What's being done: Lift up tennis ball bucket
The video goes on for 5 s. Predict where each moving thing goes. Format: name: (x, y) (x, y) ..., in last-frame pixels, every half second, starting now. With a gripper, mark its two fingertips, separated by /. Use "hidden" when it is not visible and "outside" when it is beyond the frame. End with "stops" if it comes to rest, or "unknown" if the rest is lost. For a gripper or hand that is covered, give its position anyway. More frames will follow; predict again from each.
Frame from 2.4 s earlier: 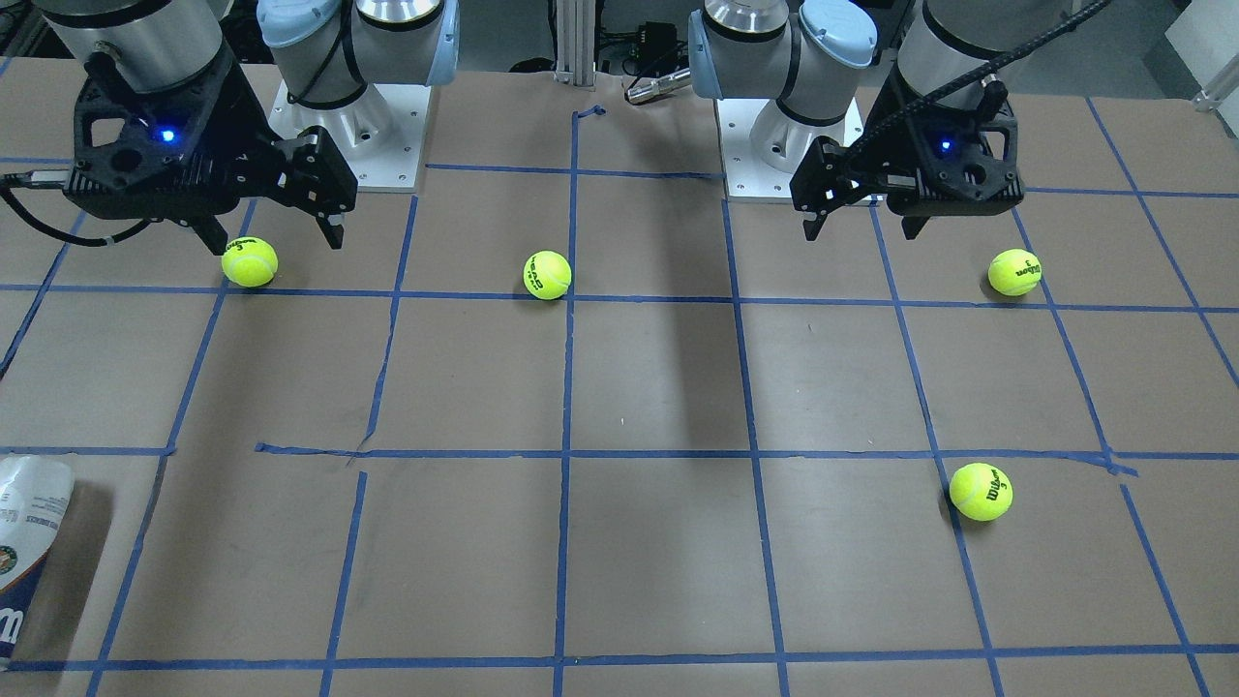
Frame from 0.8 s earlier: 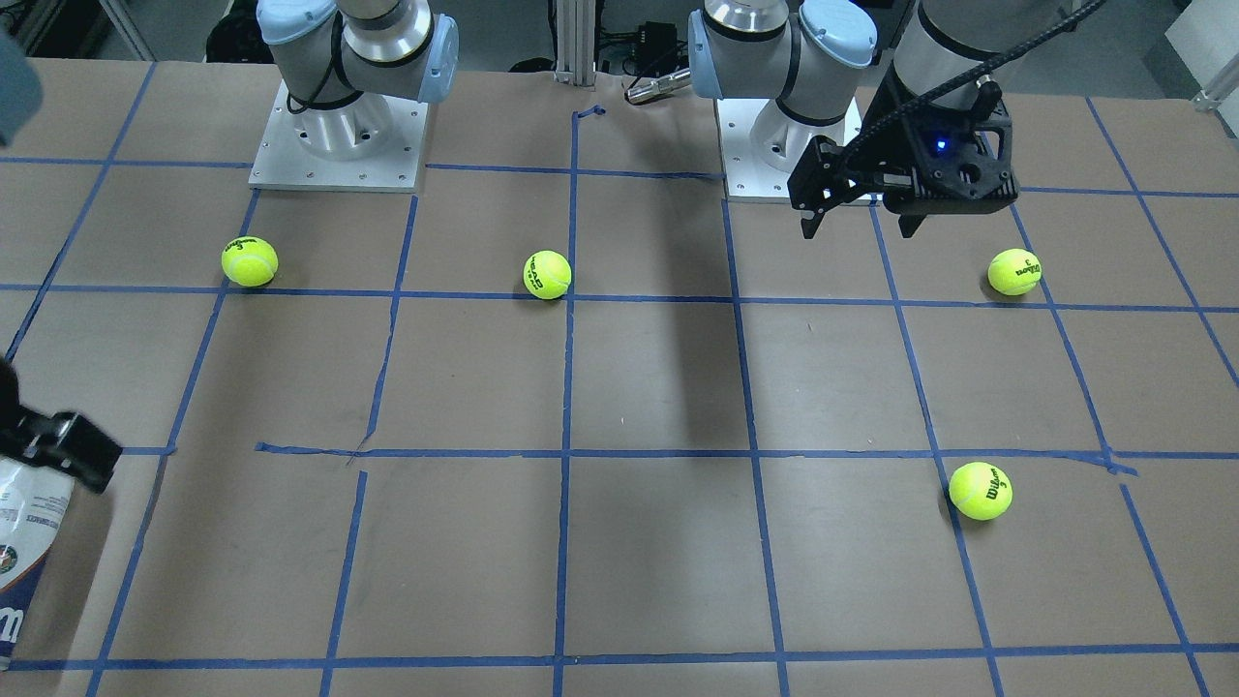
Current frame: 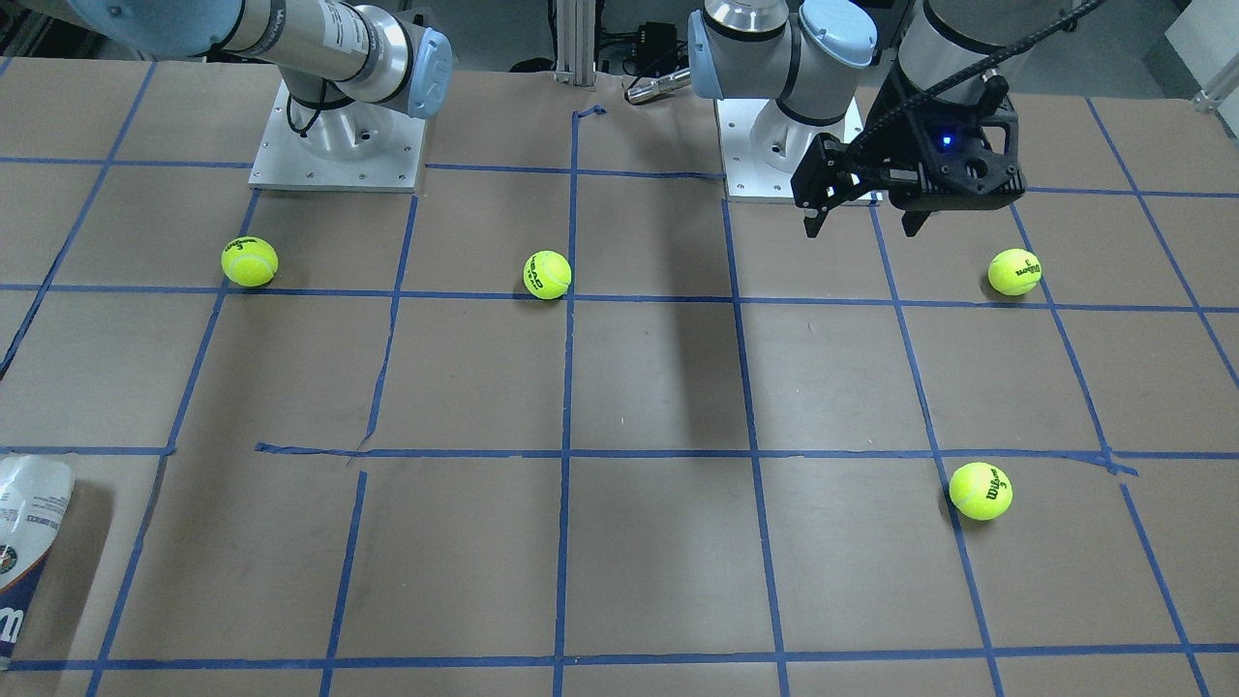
clear tennis ball can with white and blue label: (12, 560) (12, 560) (9, 560) (4, 560) (84, 565) (251, 539) (454, 486) (520, 473) (571, 464) (617, 457) (625, 459)
robot's left gripper: (904, 230)/(814, 232) (911, 228)/(822, 230) (937, 225)/(847, 231) (948, 225)/(859, 232) (956, 222)/(868, 231) (955, 220)/(868, 229) (952, 216)/(865, 226) (975, 220)/(885, 230) (991, 245)/(900, 255) (996, 232)/(905, 244) (988, 211)/(898, 222)
robot's right gripper: outside (19, 643)/outside (23, 637)/outside (13, 641)/outside (73, 641)/outside (333, 575)/(267, 622) (532, 490)/(499, 548) (654, 408)/(658, 460) (677, 416)/(691, 466) stops

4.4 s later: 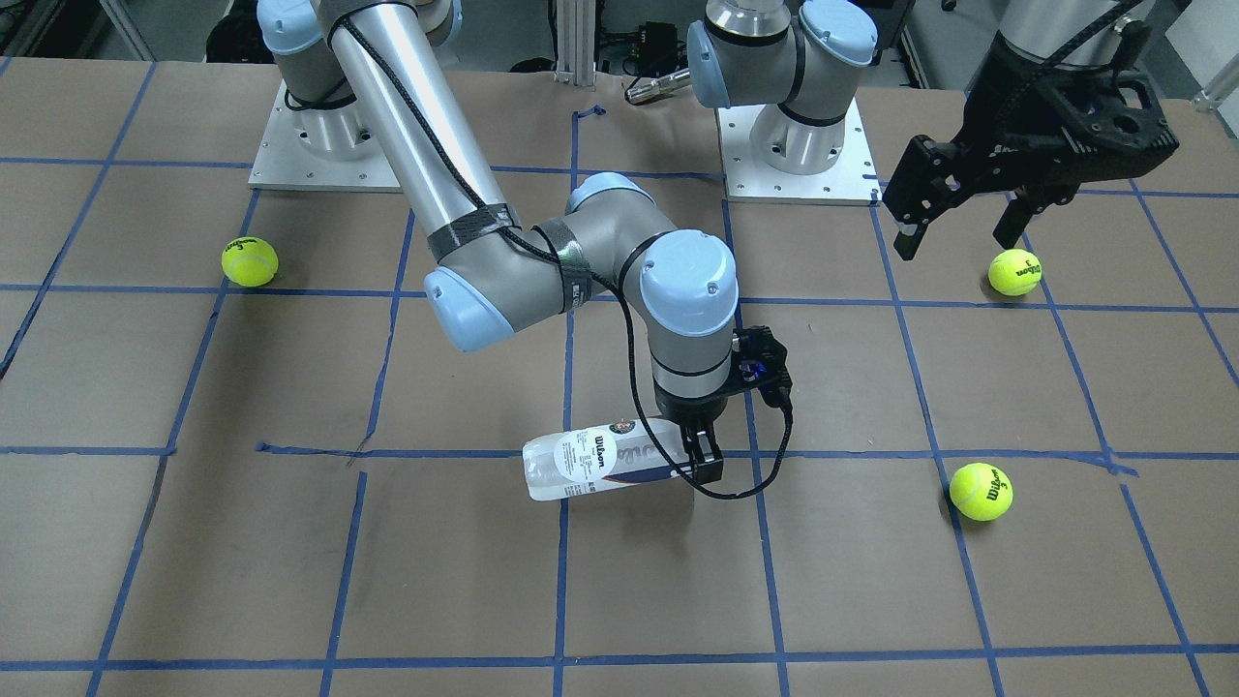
clear tennis ball can with white and blue label: (616, 457) (624, 458) (633, 460) (637, 461) (637, 461) (637, 461) (637, 461) (637, 461) (637, 461) (637, 461) (646, 471)
robot's left gripper: (997, 236)/(906, 248) (988, 212)/(899, 223) (993, 211)/(904, 224) (1010, 220)/(926, 236) (1017, 238)/(940, 258) (921, 333)/(859, 341) (852, 383)/(801, 388) (795, 420)/(754, 423) (743, 442)/(701, 442) (722, 439)/(680, 438) (704, 436)/(669, 436)
robot's right gripper: (682, 412)/(697, 461) (683, 402)/(702, 464) (609, 452)/(608, 528) (484, 406)/(454, 494) (422, 229)/(375, 309) (395, 189)/(319, 257) (371, 251)/(261, 286) (375, 272)/(268, 289) (367, 264)/(260, 271) (361, 256)/(254, 258) (359, 257)/(252, 261)

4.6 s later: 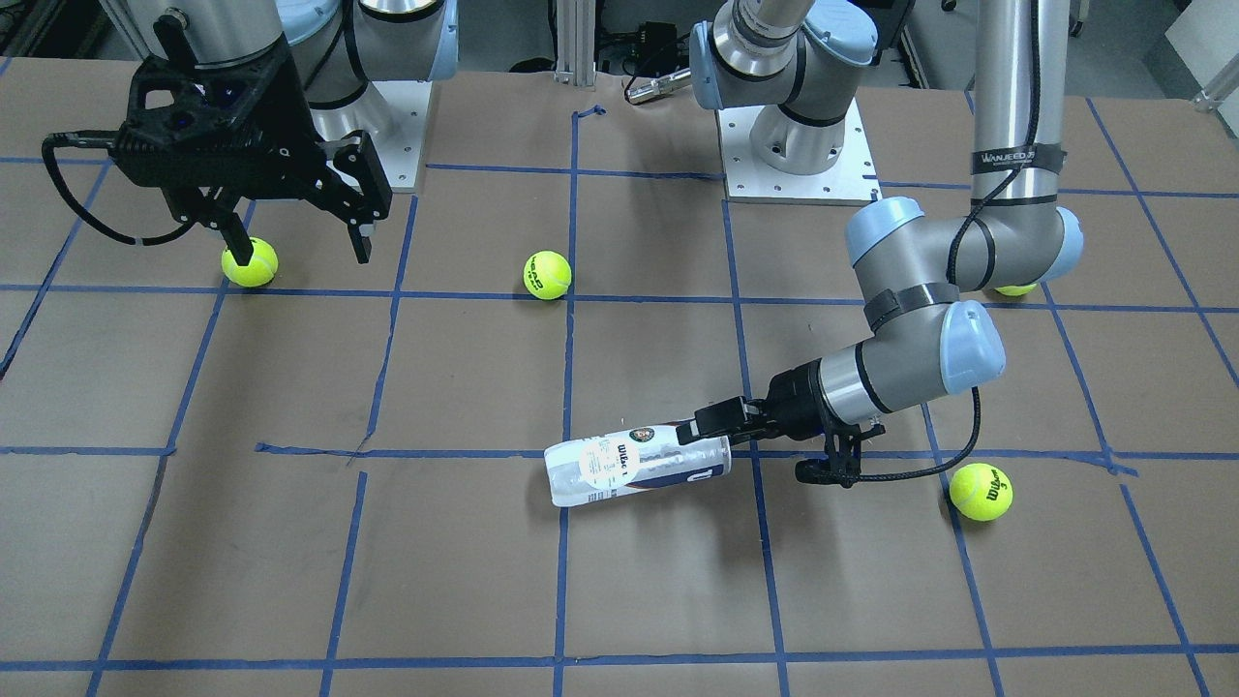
clear tennis ball can with white and blue label: (637, 461) (648, 473) (659, 485) (678, 495) (722, 502) (766, 509) (758, 514) (734, 511) stops
robot's left gripper: (720, 438)/(678, 437) (698, 437)/(668, 437) (694, 459)/(686, 461) (730, 503)/(727, 504) (774, 495)/(771, 497) (784, 494)/(779, 496) (758, 502)/(753, 503) (721, 487)/(716, 488) (708, 504)/(703, 505) (703, 518)/(698, 519) (699, 516)/(692, 517)
robot's right gripper: (360, 256)/(254, 258) (359, 258)/(252, 261) (336, 264)/(229, 266) (321, 267)/(214, 269) (322, 269)/(215, 273) (322, 270)/(215, 274) (325, 271)/(218, 275) stops

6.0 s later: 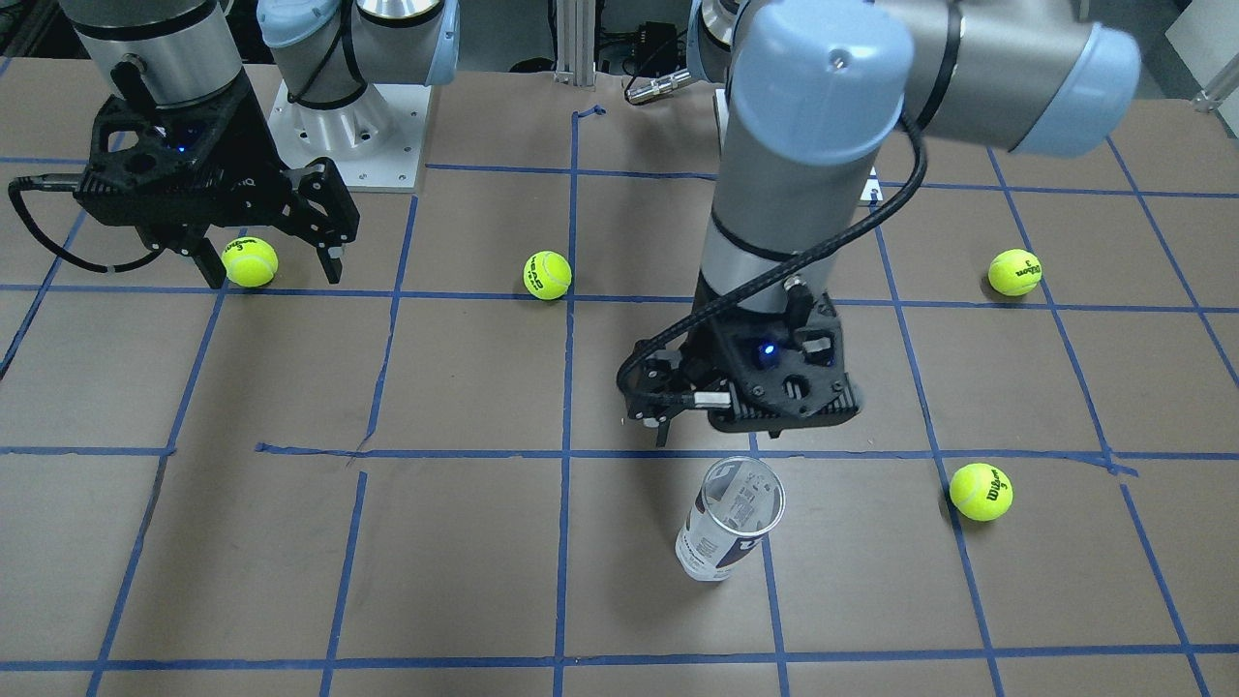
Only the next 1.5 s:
robot's left gripper: (787, 413)/(683, 424) (899, 337)/(802, 359) (944, 313)/(851, 334) (938, 302)/(845, 309)

